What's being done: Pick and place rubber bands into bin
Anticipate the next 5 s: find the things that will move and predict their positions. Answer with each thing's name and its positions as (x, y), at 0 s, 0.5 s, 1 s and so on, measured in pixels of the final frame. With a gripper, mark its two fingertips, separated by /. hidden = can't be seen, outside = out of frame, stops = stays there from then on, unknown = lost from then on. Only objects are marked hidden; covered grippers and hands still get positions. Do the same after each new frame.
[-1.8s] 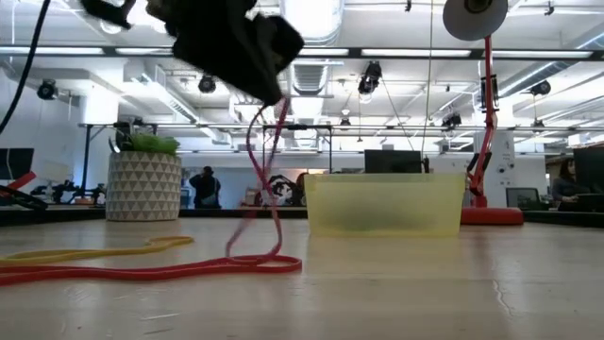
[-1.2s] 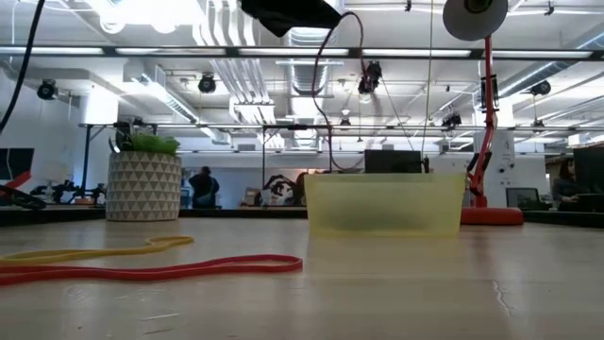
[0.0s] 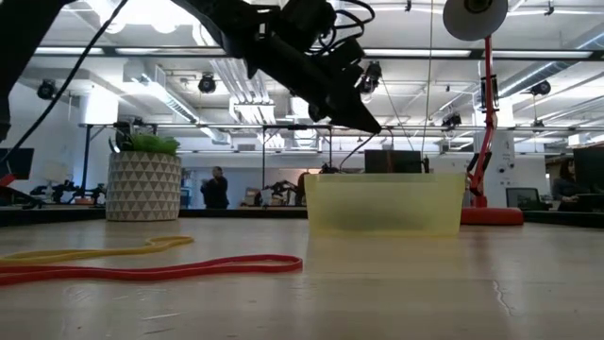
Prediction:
yellow rubber band: (94, 251) (94, 251) (94, 251) (94, 251) (94, 251) (94, 251) (94, 251) (94, 251) (94, 251) (93, 251) (119, 244)
robot's left gripper: (375, 127)/(375, 127) (368, 137)/(370, 136) (315, 93)/(311, 84) (180, 174)/(163, 169) (170, 205)/(149, 206) (167, 233)/(143, 236) (153, 251)/(127, 255) (123, 283)/(93, 282) (134, 288)/(110, 289) (121, 294)/(121, 294) (166, 243)/(166, 243)

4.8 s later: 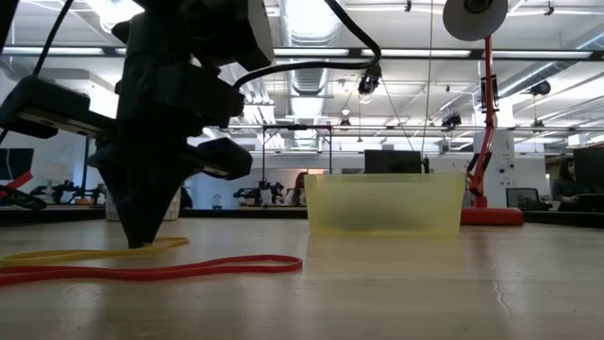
yellow rubber band: (92, 251) (159, 234) (193, 218) (285, 121) (321, 195) (327, 224) (329, 231) (330, 235) (330, 235) (331, 234) (322, 233)
robot's left gripper: (139, 276)/(139, 276) (198, 194)/(198, 194) (233, 160)/(233, 160) (284, 69)/(284, 69) (327, 35)/(327, 35) (329, 61)/(329, 61) (291, 179)/(291, 179) (307, 202)/(300, 205) (307, 222)/(300, 227) (303, 235)/(298, 238) (291, 243)/(286, 243)

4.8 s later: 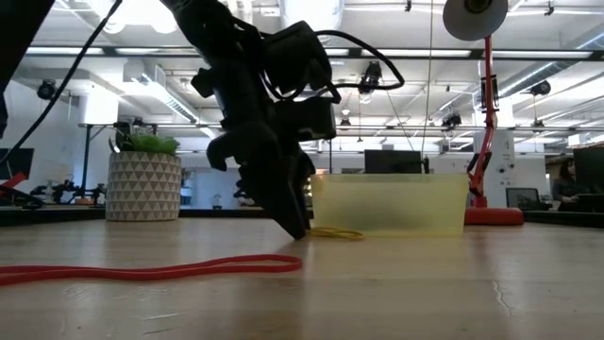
yellow rubber band: (331, 233) (309, 231) (295, 230) (304, 100) (350, 110) (378, 151) hidden hidden hidden hidden hidden
robot's left gripper: (299, 238)/(294, 239) (275, 248)/(273, 248) (268, 234)/(268, 234) (304, 97)/(304, 97) (354, 82)/(354, 82) (369, 132)/(369, 131) (348, 113)/(349, 107) (208, 68)/(198, 49) outside outside outside

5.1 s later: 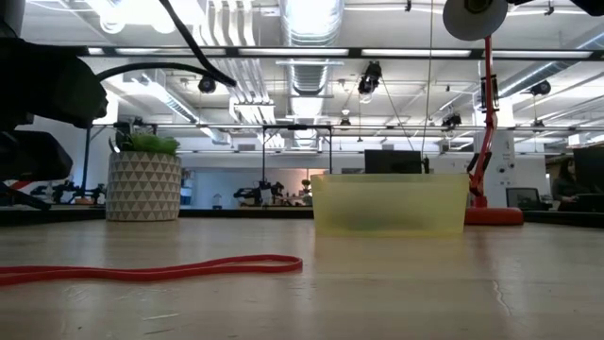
dark rubber band: hidden hidden hidden (63, 85) (286, 109) (353, 142) (374, 172) hidden hidden hidden hidden
robot's left gripper: outside outside outside (83, 54)/(83, 54) (291, 46)/(291, 46) (357, 94)/(357, 94) (364, 124)/(366, 122) (304, 107)/(303, 95) (95, 104)/(81, 82) outside outside
robot's right gripper: outside/(502, 1) outside/(502, 8) (505, 4)/(502, 13) (504, 4)/(502, 13) (503, 0)/(502, 11) (501, 1)/(501, 12) outside/(502, 11) (502, 5)/(501, 16) (504, 48)/(503, 56) (502, 43)/(501, 51) (502, 42)/(500, 50)

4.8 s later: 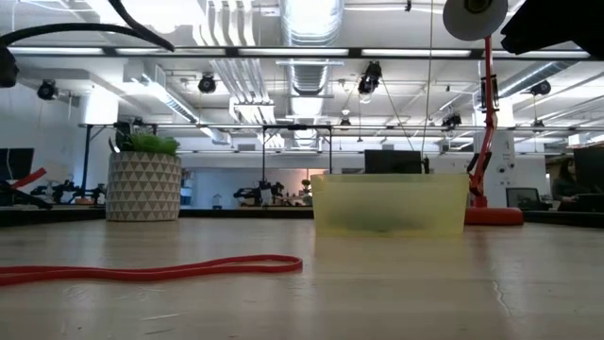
robot's right gripper: (502, 42)/(501, 50) (501, 41)/(500, 49) (501, 37)/(499, 46) (501, 37)/(500, 46) (501, 33)/(498, 41) (502, 33)/(499, 42) (502, 32)/(499, 41) (502, 32)/(499, 41) (505, 42)/(502, 50) (518, 66)/(515, 74) (518, 66)/(515, 74)

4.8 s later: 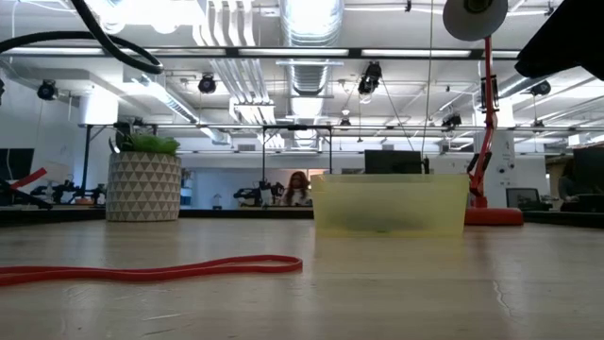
yellow rubber band: hidden hidden hidden (28, 179) (184, 116) (326, 71) (361, 115) (390, 166) hidden hidden hidden
robot's left gripper: outside outside outside outside (154, 114)/(154, 114) (309, 61)/(309, 61) (340, 108)/(340, 108) (377, 133)/(377, 133) (364, 142)/(372, 136) (277, 55)/(273, 41) (116, 53)/(108, 32)
robot's right gripper: (518, 66)/(515, 74) (519, 65)/(516, 73) (529, 62)/(525, 70) (531, 62)/(527, 70) (536, 63)/(531, 71) (535, 60)/(531, 69) (505, 69)/(504, 78) (492, 66)/(493, 76) (490, 63)/(491, 73) (428, 51)/(423, 62) (317, 3)/(312, 13)

